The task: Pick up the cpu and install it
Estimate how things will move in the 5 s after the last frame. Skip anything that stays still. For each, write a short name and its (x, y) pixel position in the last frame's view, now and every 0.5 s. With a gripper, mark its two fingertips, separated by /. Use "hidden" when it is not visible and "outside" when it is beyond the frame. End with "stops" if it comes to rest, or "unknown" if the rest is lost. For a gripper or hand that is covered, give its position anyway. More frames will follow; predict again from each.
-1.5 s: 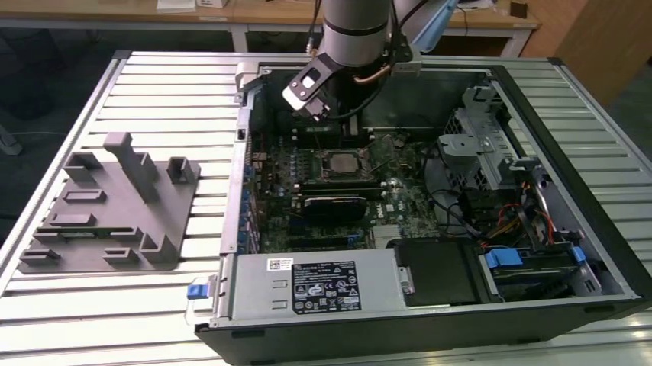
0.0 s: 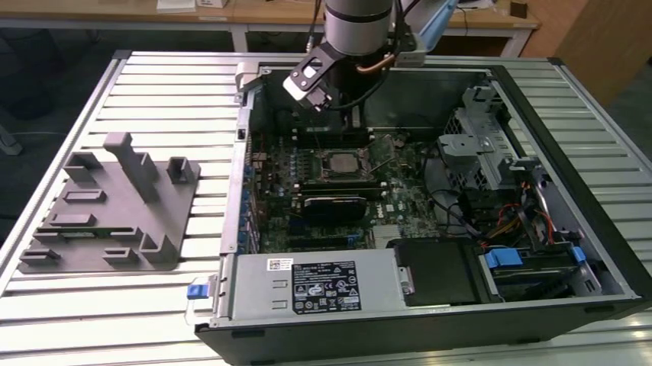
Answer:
gripper: (348, 139)/(348, 139) (352, 139)/(352, 139) (357, 139)/(357, 139) (363, 139)/(362, 139) (367, 139)/(367, 138) (372, 139)/(372, 138) (379, 139)/(379, 138) (385, 139)/(385, 138) (390, 138)/(390, 138) (395, 138)/(395, 138) (399, 139)/(399, 138)

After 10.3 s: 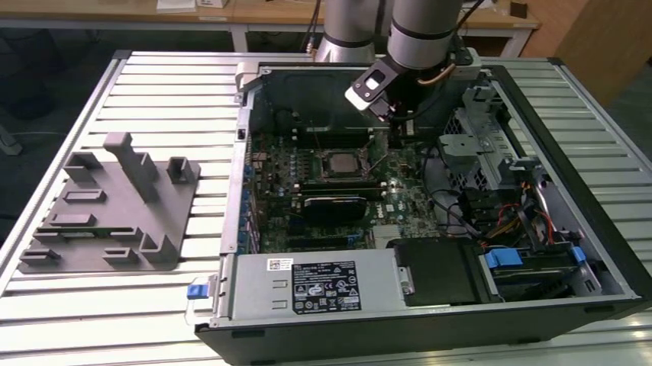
metal CPU socket retention bracket: (377, 150) (373, 150) (369, 150) (365, 150) (348, 160) stops
gripper: (392, 146)/(392, 145) (387, 146)/(387, 145) (381, 146)/(381, 145) (374, 146)/(374, 146) (369, 146)/(369, 146) (367, 146)/(367, 146) (366, 146)/(366, 146) (359, 147)/(359, 147) stops

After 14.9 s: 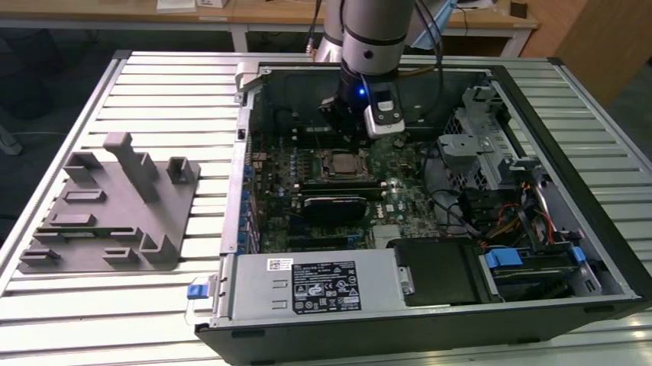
gripper: (353, 150)/(353, 150) (353, 151)/(352, 151) (352, 151)/(352, 151) (352, 151)/(352, 151) (352, 152)/(352, 152) (351, 153)/(351, 153) (349, 154)/(348, 154) (346, 156)/(346, 156) (343, 157)/(343, 157) (340, 158)/(340, 158) (337, 159)/(336, 159)

